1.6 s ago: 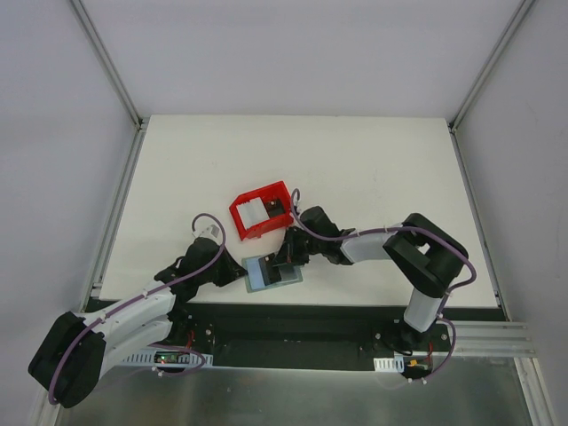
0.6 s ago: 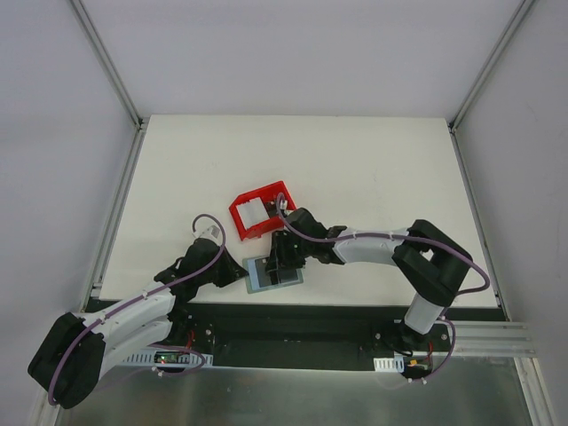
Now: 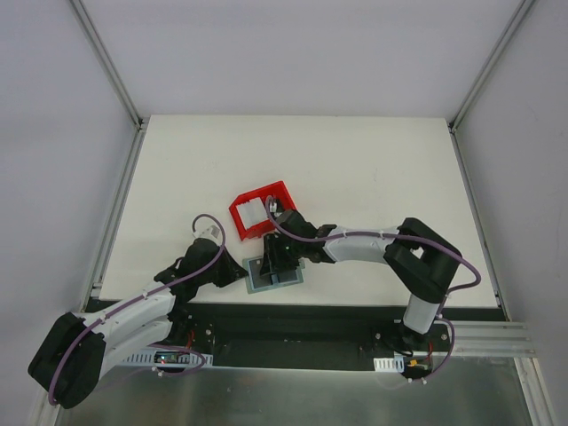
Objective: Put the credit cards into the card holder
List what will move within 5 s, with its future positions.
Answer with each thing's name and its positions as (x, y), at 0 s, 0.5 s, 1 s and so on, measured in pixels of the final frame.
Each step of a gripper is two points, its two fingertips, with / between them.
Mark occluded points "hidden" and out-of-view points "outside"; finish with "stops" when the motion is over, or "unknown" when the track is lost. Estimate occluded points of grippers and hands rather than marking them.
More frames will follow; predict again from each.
robot's left gripper: (247, 272)/(248, 272) (247, 272)/(248, 272) (248, 273)/(248, 272) (247, 273)/(248, 273) (247, 271)/(247, 271) (249, 267)/(250, 267) (265, 257)/(266, 257) (283, 267)/(292, 265) (279, 269)/(288, 267) (275, 269)/(283, 267) (259, 267)/(270, 265)
robot's right gripper: (261, 273)/(270, 272) (261, 273)/(269, 272) (263, 273)/(272, 271) (268, 266)/(278, 263) (292, 264)/(307, 260) (304, 263)/(305, 263) (301, 266)/(301, 266) (301, 266)/(301, 266) (298, 266)/(299, 266) (286, 267)/(286, 267) (286, 269)/(286, 269)

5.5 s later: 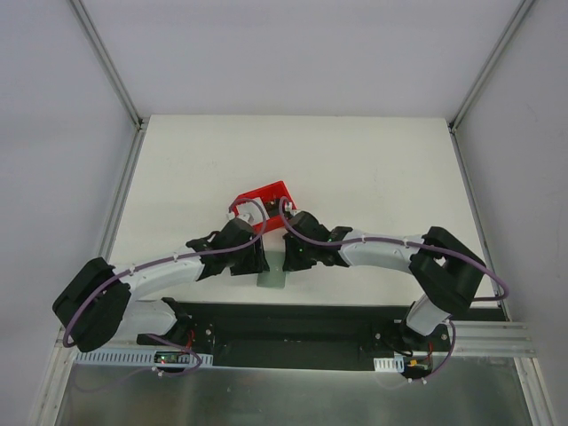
robot's left gripper: (254, 270)/(268, 268) (264, 269)/(271, 268) stops
robot's right gripper: (285, 268)/(285, 268) (281, 269)/(282, 269) (274, 260)/(284, 257) (296, 263)/(298, 262) (288, 266)/(290, 266) (284, 266)/(286, 266) stops

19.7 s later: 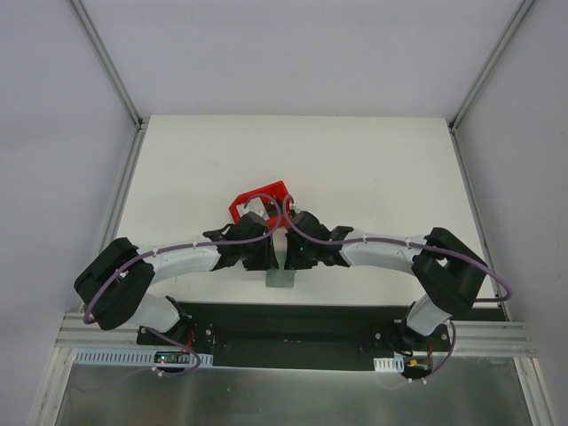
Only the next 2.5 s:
robot's left gripper: (270, 267)/(278, 266) (270, 267)/(278, 266) (270, 267)/(278, 266) (270, 267)/(279, 266) (256, 259)/(283, 258) (230, 243)/(259, 241)
robot's right gripper: (286, 267)/(288, 266) (287, 267)/(287, 267) (287, 267)/(287, 267) (287, 267)/(287, 267) (286, 260)/(298, 258) (330, 235)/(356, 239)

